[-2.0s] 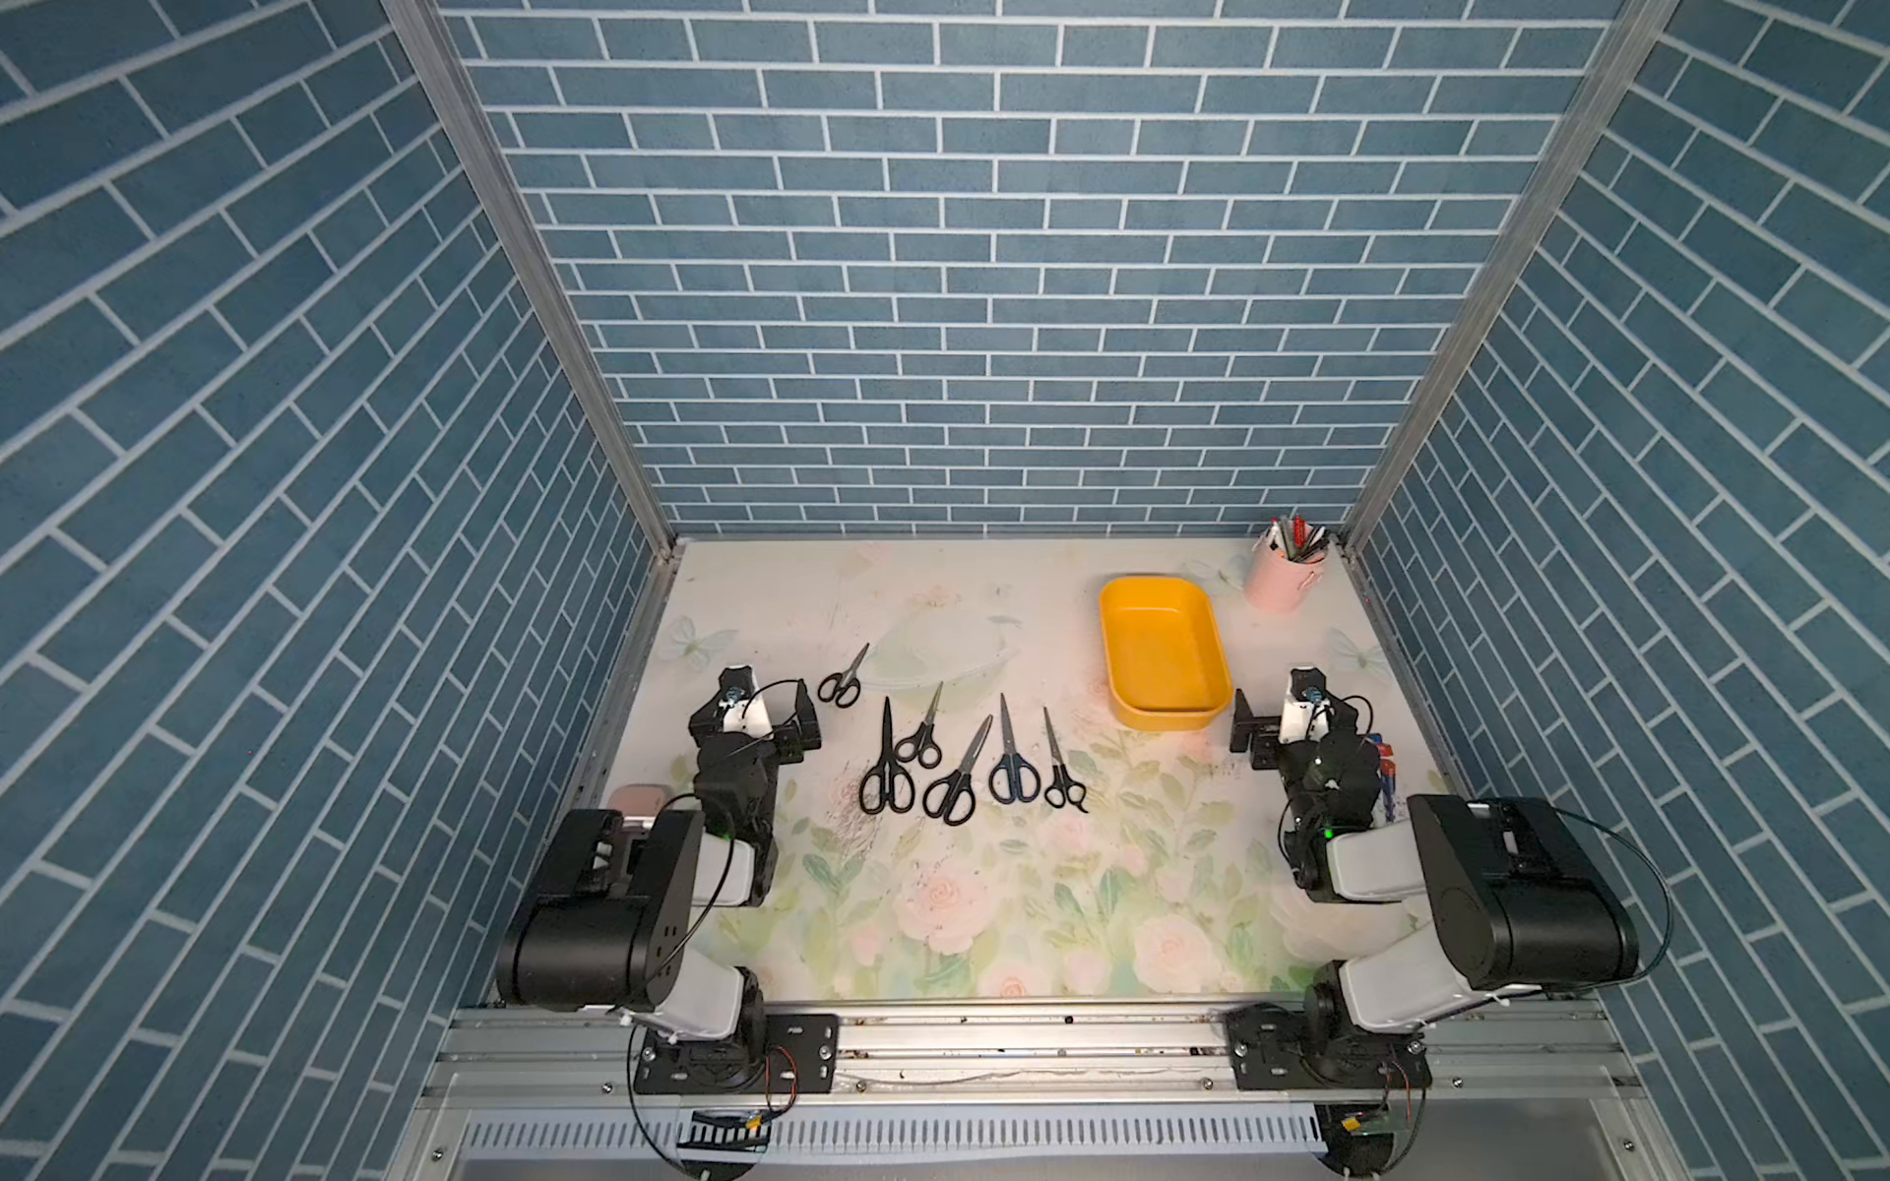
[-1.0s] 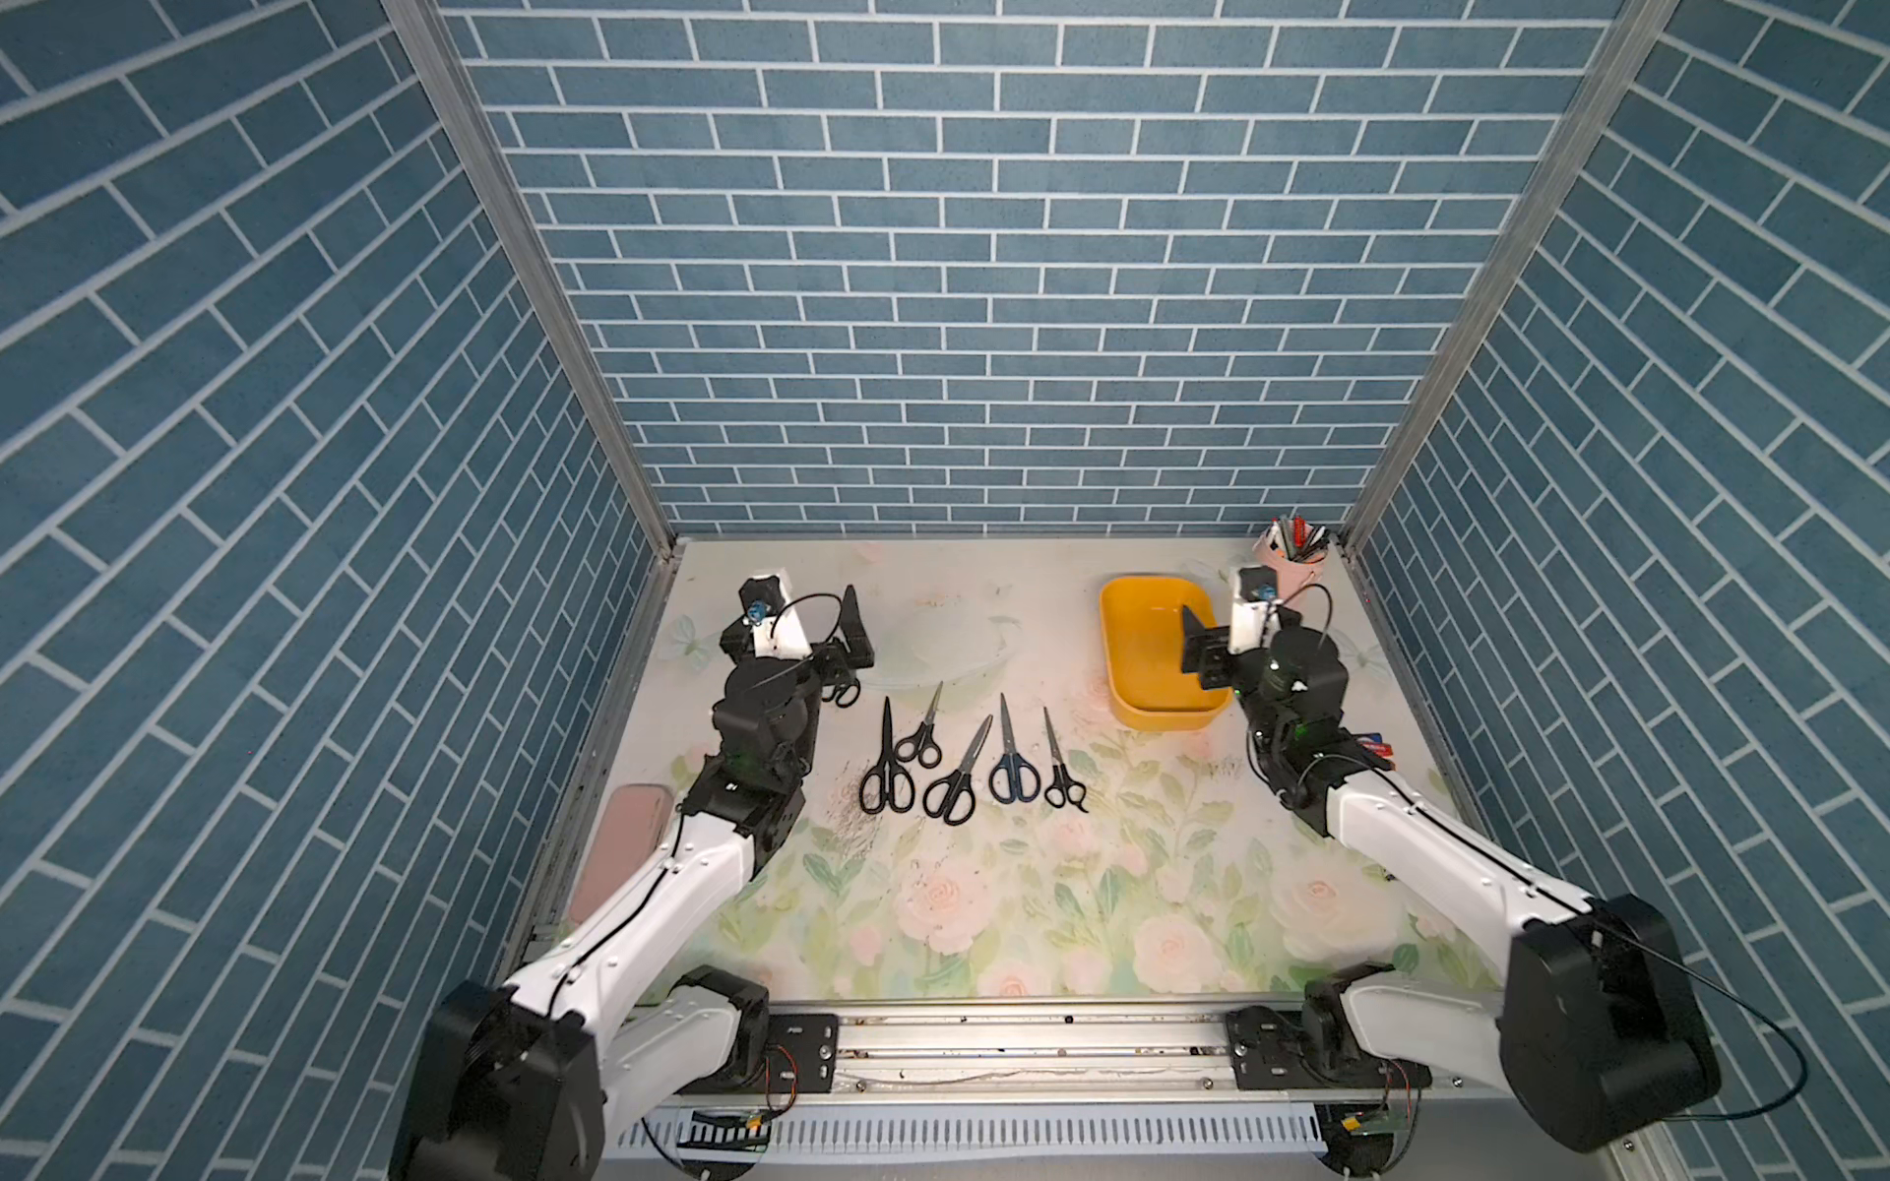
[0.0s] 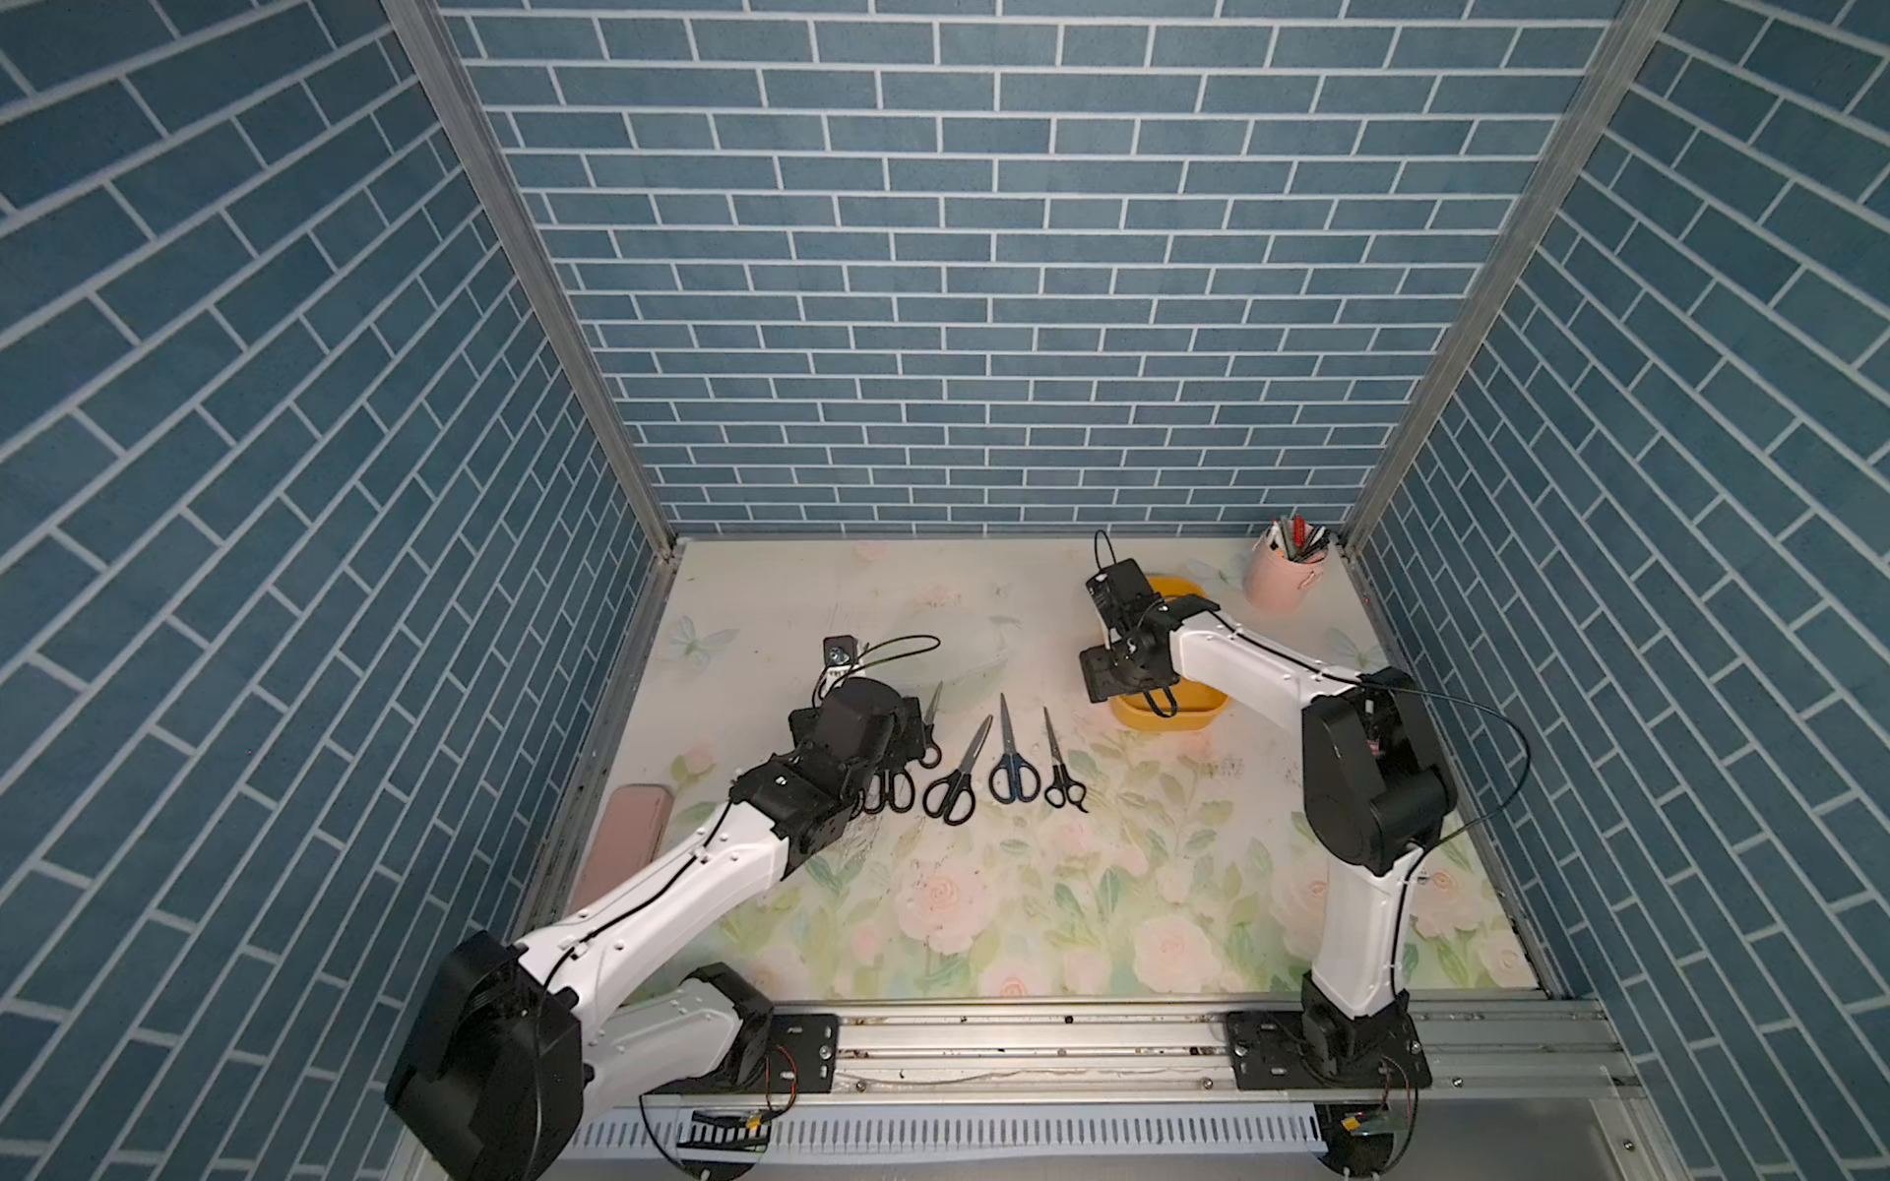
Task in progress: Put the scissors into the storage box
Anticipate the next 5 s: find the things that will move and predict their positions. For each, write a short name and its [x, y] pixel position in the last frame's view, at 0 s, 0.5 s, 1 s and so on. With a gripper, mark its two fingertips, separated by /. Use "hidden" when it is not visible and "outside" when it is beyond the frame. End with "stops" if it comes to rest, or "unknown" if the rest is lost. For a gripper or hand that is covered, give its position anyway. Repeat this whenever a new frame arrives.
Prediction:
yellow storage box: [1161, 650] [1175, 658] [1149, 715] stops
large all-black scissors: [886, 768] [886, 768] [886, 768] [886, 768] [886, 768] [886, 768] [886, 768] [886, 768] [884, 769] [881, 770] [877, 723]
robot's left gripper: [832, 711]/[908, 704] [826, 712]/[904, 705] [820, 709]/[900, 702] [810, 710]/[890, 703] [776, 701]/[839, 690] [821, 677]/[862, 682] [857, 755]/[898, 756] [878, 789]/[914, 786] [873, 797]/[903, 795] [874, 791]/[890, 790] [877, 733]/[894, 732]
robot's right gripper: [1093, 683]/[1140, 672] [1116, 702]/[1120, 701] [1090, 767]/[1094, 766] [1088, 784]/[1115, 777] [1059, 696]/[1101, 686] [1060, 677]/[1103, 668] [1073, 676]/[1116, 666] [1075, 696]/[1117, 685] stops

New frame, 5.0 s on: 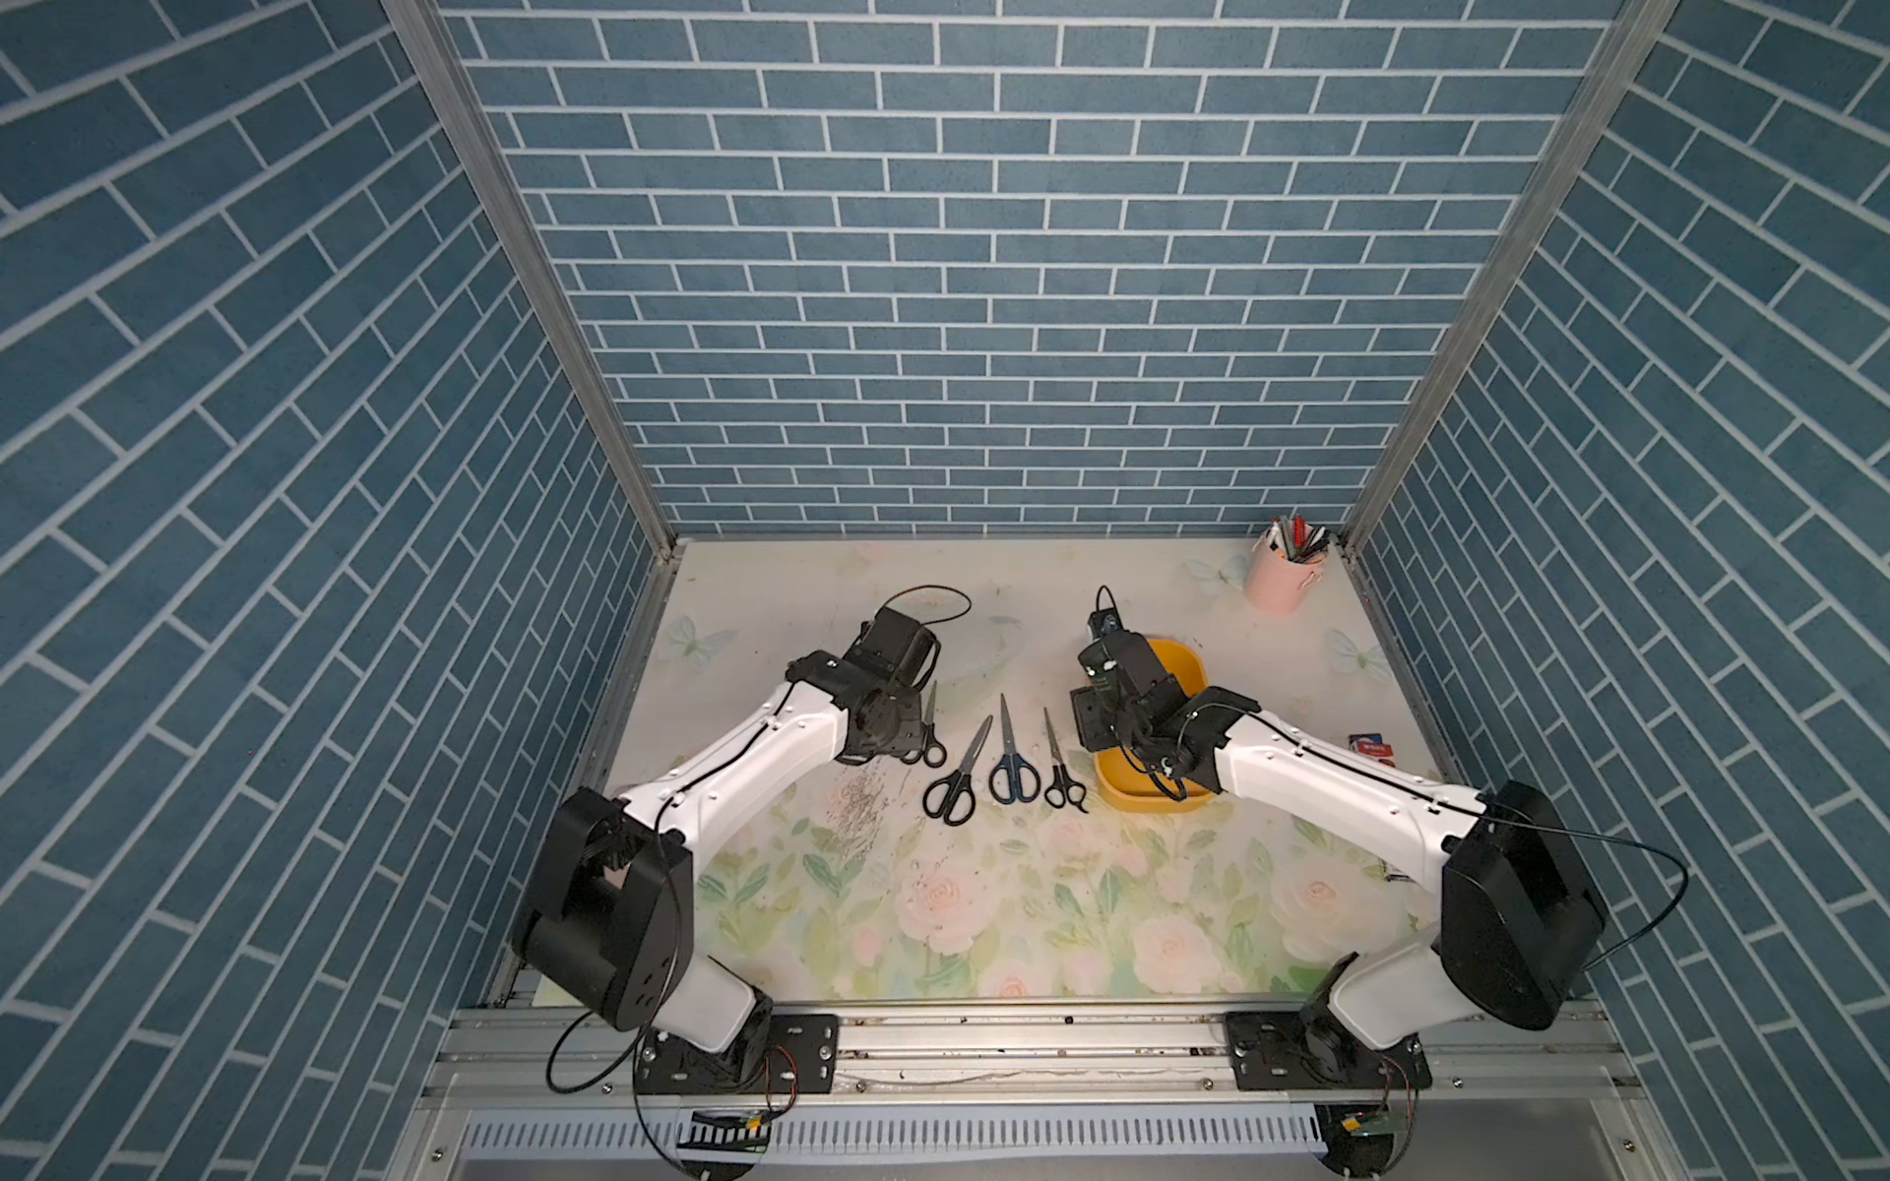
large all-black scissors: [877, 723] hidden hidden [1158, 753] [1160, 755] hidden hidden hidden hidden hidden hidden
robot's left gripper: [877, 733]/[894, 732] [1109, 715]/[1125, 719] [1144, 751]/[1161, 754] [1146, 746]/[1168, 749] [1143, 689]/[1175, 694] [956, 695]/[988, 697] [940, 768]/[971, 774] [931, 798]/[961, 805] [938, 799]/[963, 805] [947, 796]/[961, 799] [953, 741]/[968, 743]
robot's right gripper: [1079, 703]/[1122, 692] [1193, 646]/[1245, 657] [1245, 660]/[1298, 677] [1231, 658]/[1283, 674] [1211, 648]/[1273, 665] [1103, 710]/[1161, 700] [1057, 759]/[1106, 730] [1072, 761]/[1124, 733] [1074, 765]/[1125, 736] [1078, 758]/[1131, 730] [1097, 747]/[1155, 723]

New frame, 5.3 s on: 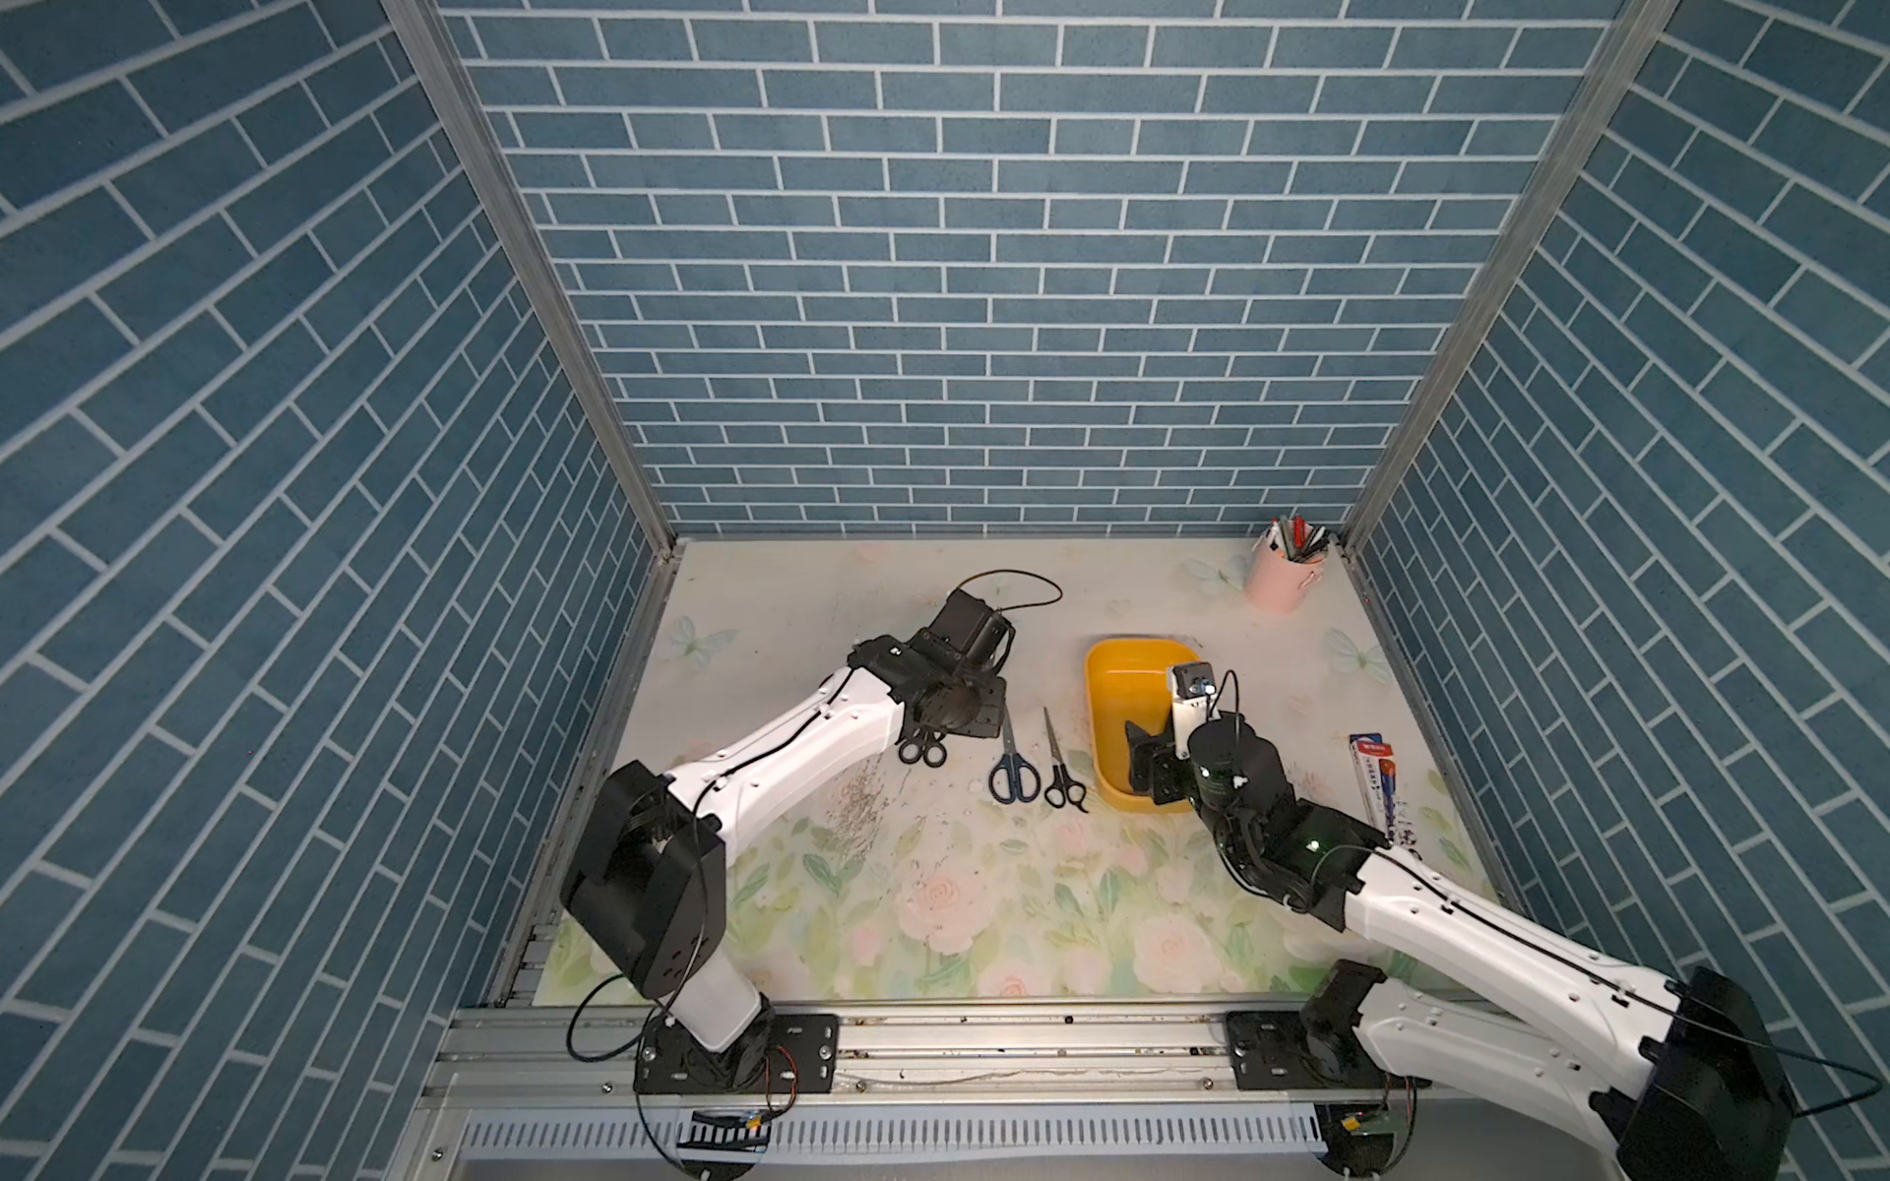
robot's left gripper: [971, 709]/[986, 711] [1107, 718]/[1122, 721] [1149, 745]/[1163, 748] [1149, 751]/[1166, 756] [1153, 700]/[1193, 709] [996, 673]/[1032, 674] [884, 705]/[921, 702] [864, 723]/[911, 725] [863, 737]/[922, 745] [865, 738]/[924, 746] [852, 717]/[914, 723]
robot's right gripper: [1127, 726]/[1190, 712] [1187, 710]/[1255, 714] [1201, 714]/[1268, 720] [1200, 715]/[1267, 720] [1203, 714]/[1271, 721] [1165, 718]/[1229, 714] [1012, 763]/[1054, 734] [989, 802]/[1023, 786] [996, 791]/[1030, 779] [1004, 783]/[1031, 775] [1004, 774]/[1014, 771]

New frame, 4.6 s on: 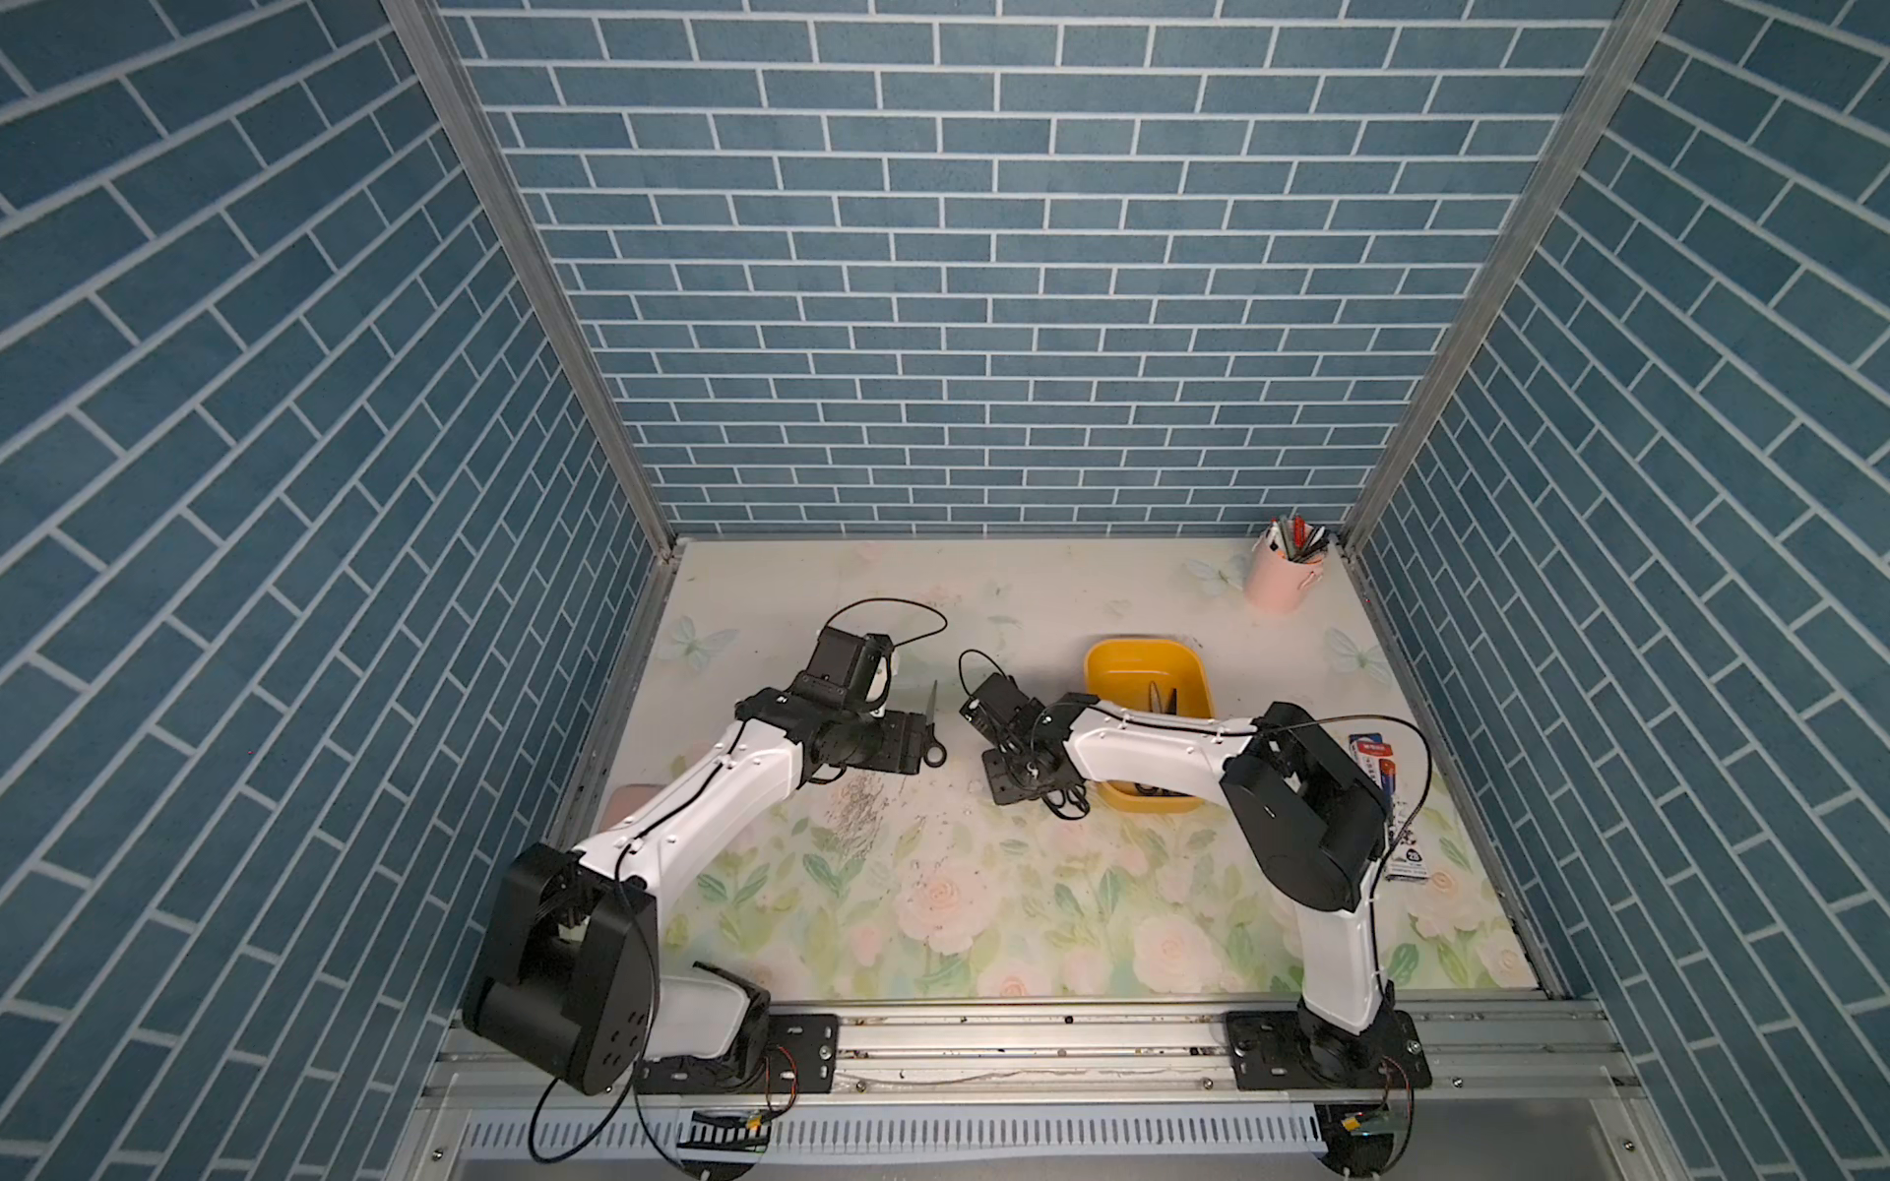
blue-handled scissors: hidden hidden [1010, 685] [1097, 683] hidden hidden [1131, 753] hidden hidden [1131, 753] [1131, 753]
robot's left gripper: [865, 738]/[924, 746] [848, 695]/[912, 701] [834, 674]/[901, 679] [943, 636]/[1005, 666] [1064, 658]/[1108, 707] [1056, 651]/[1102, 699] [1013, 629]/[1066, 668] [899, 626]/[960, 638] [862, 704]/[918, 703] [889, 715]/[930, 718] [907, 748]/[939, 753]
robot's right gripper: [1003, 782]/[1029, 774] [1004, 773]/[1014, 770] [996, 728]/[1007, 724] [1102, 684]/[1114, 684] [1140, 754]/[1152, 754] [1138, 756]/[1150, 755] [1129, 740]/[1167, 738] [1069, 727]/[1117, 707] [1021, 757]/[1066, 725] stops

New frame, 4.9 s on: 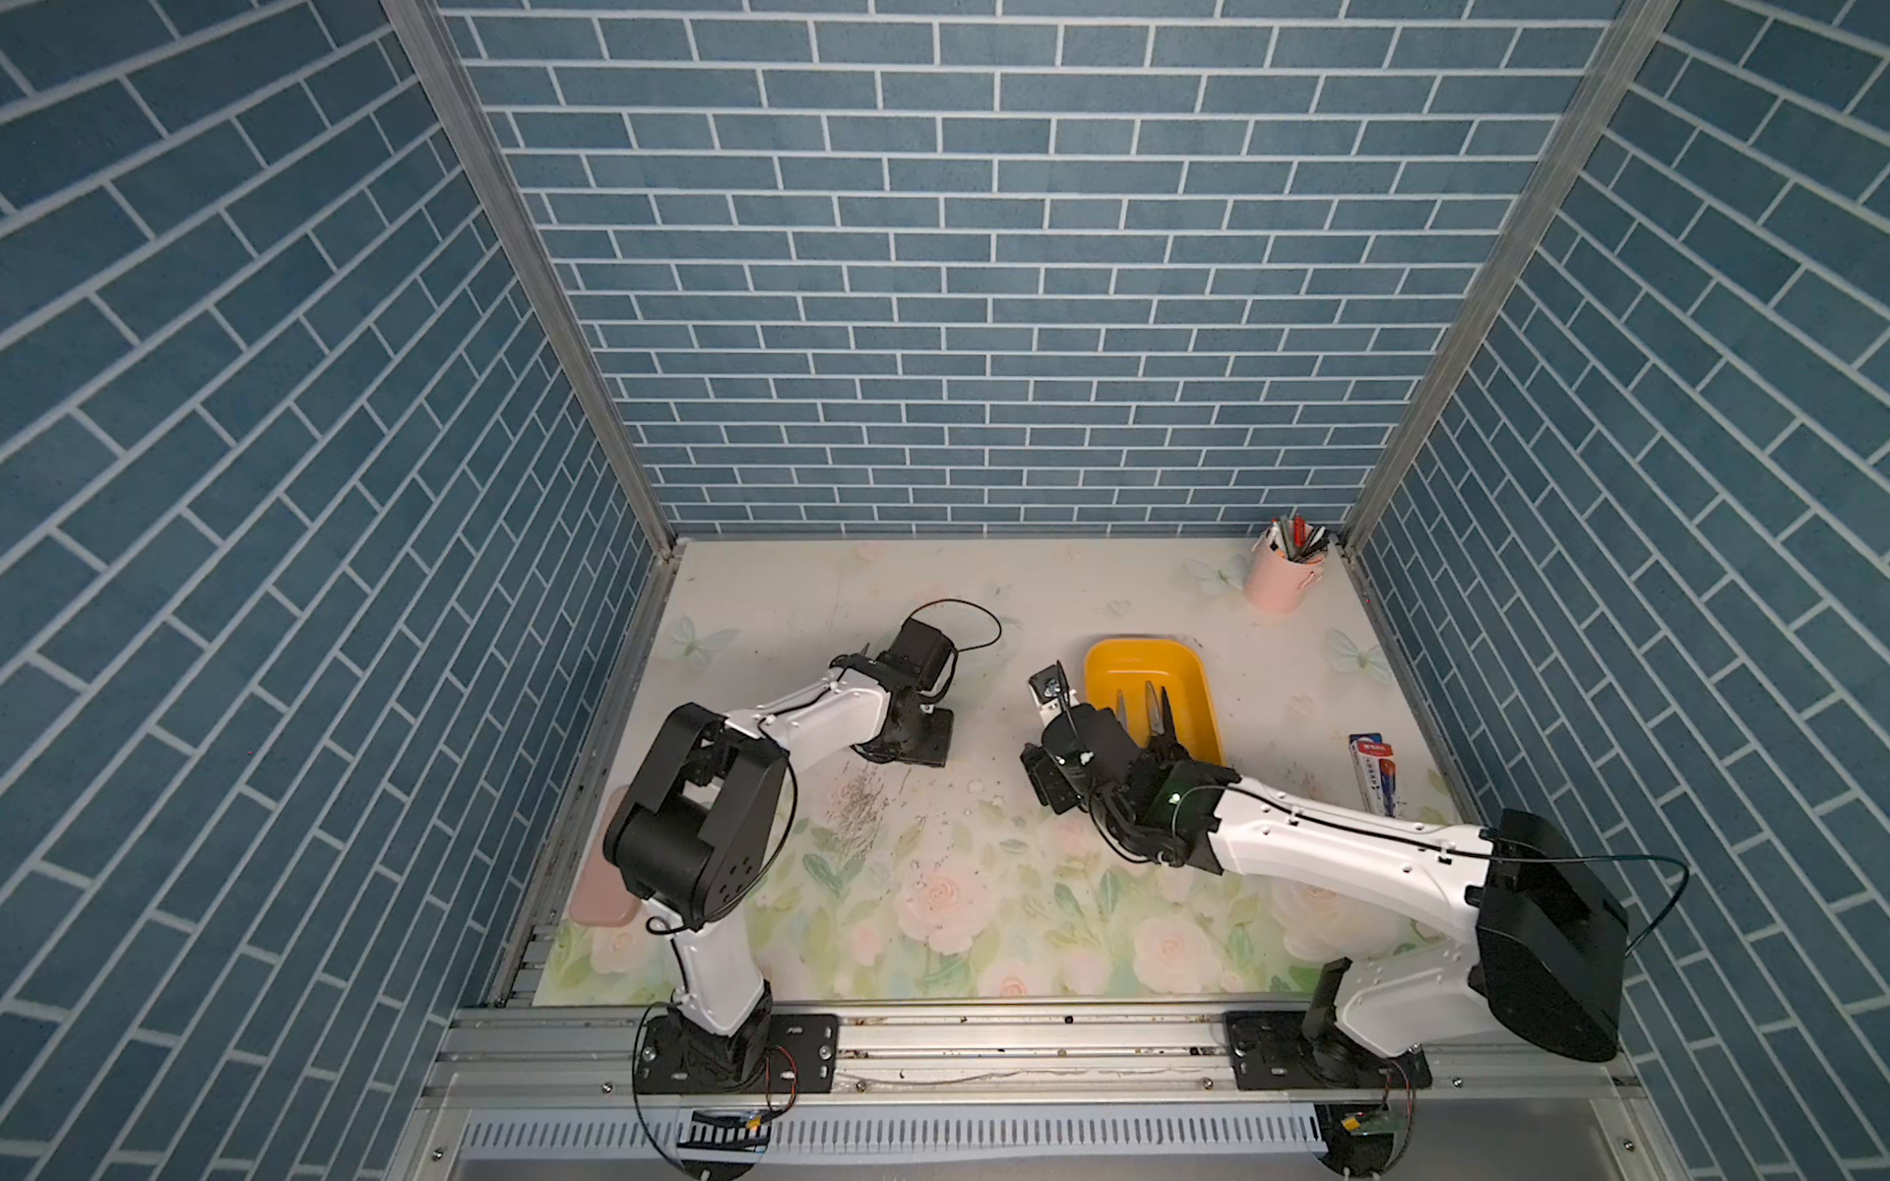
robot's left gripper: [907, 747]/[941, 751] [912, 751]/[937, 754] [924, 746]/[936, 747] [919, 739]/[931, 740] [1037, 676]/[1050, 680] [1129, 753]/[1141, 756] [1121, 696]/[1159, 704] [909, 701]/[951, 703] [891, 720]/[935, 725] stops
robot's right gripper: [1027, 748]/[1075, 722] [1031, 751]/[1079, 724] [1040, 746]/[1090, 721] [1068, 725]/[1124, 707] [1158, 698]/[1223, 706] [1209, 703]/[1276, 720] [1195, 710]/[1261, 721] [1063, 748]/[1112, 725] [1023, 776]/[1044, 766] [1046, 788]/[1065, 781] [1051, 797]/[1068, 790]

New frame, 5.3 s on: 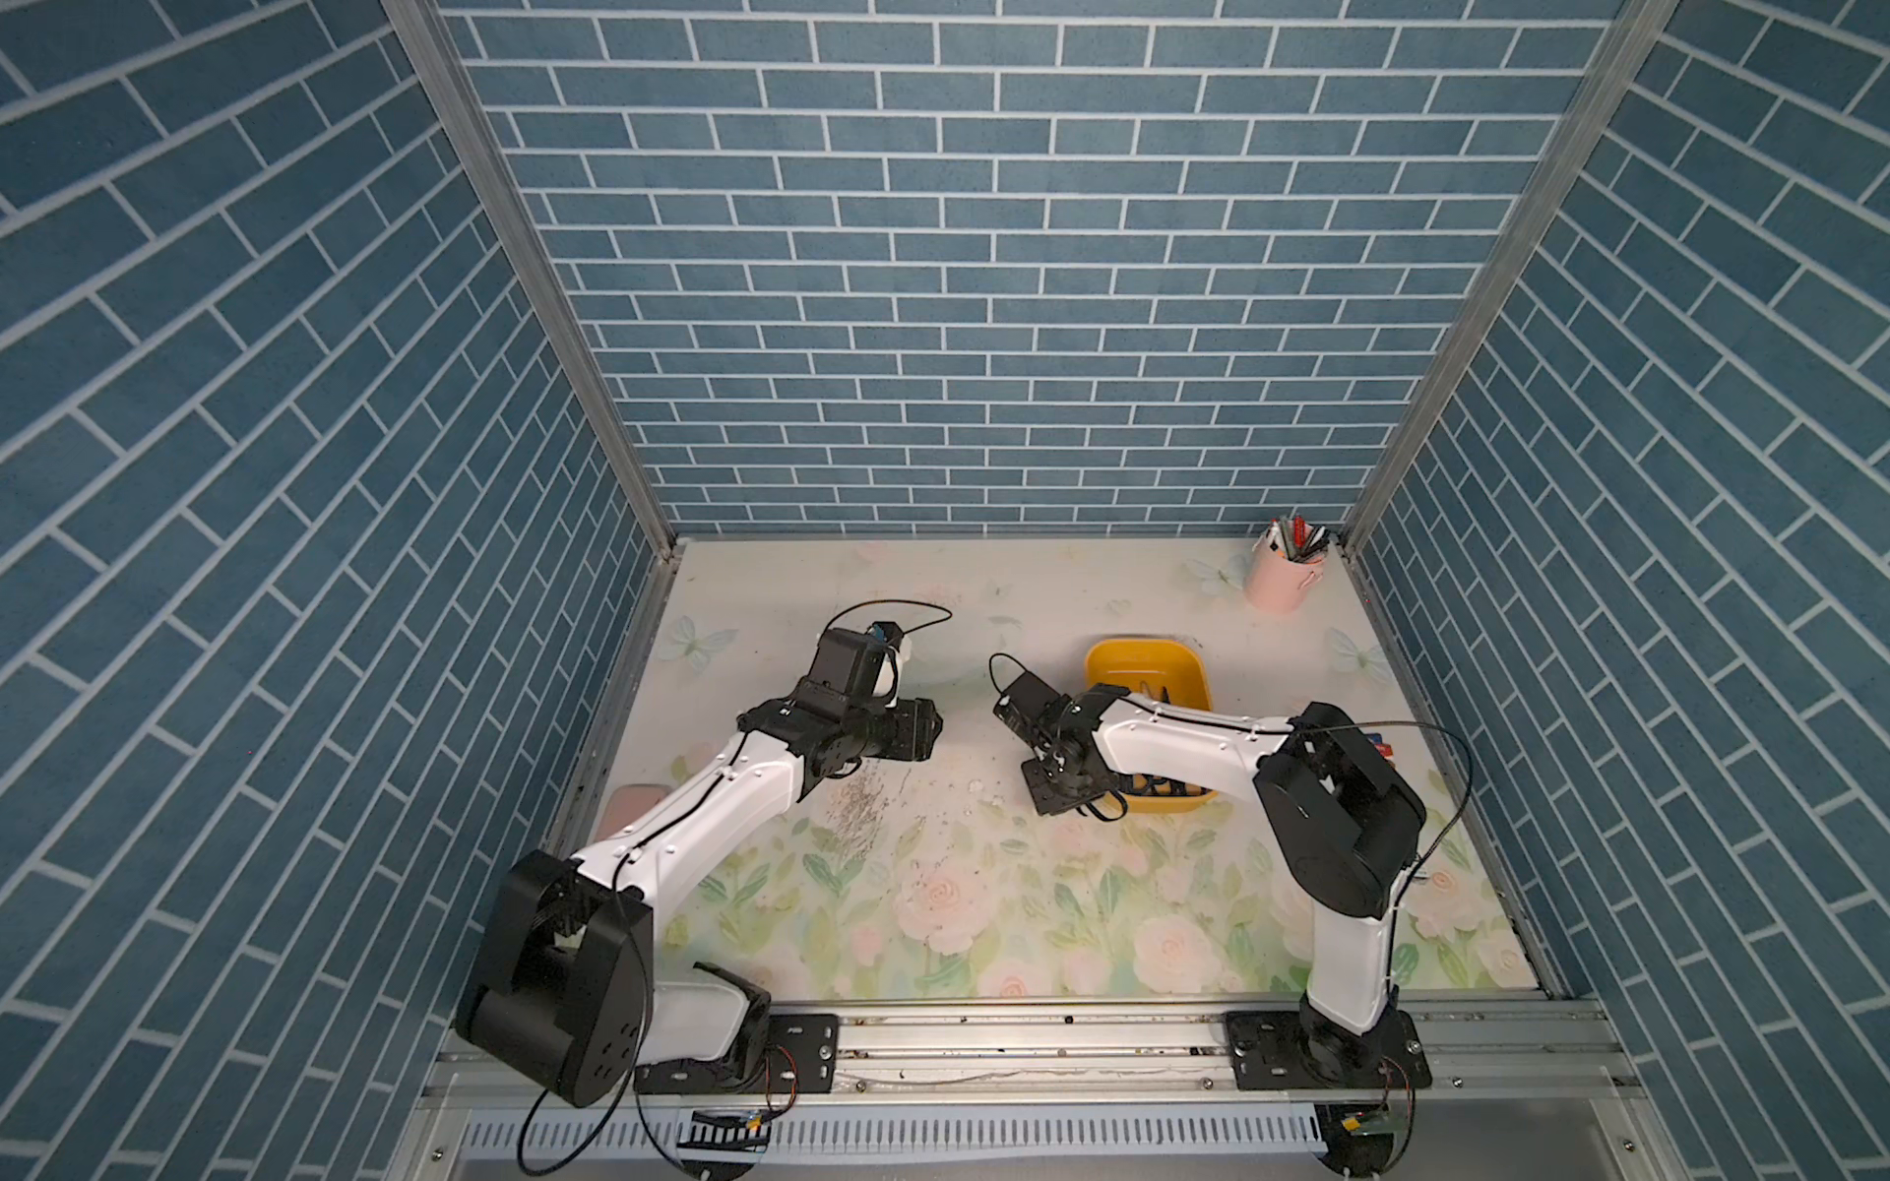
robot's left gripper: [896, 721]/[941, 725] [895, 719]/[940, 723] [893, 718]/[938, 722] [890, 716]/[936, 719] [888, 713]/[934, 716] [889, 712]/[935, 715] [889, 711]/[936, 713] [889, 711]/[936, 713] [890, 713]/[936, 715] [888, 711]/[934, 713] [865, 697]/[916, 697]

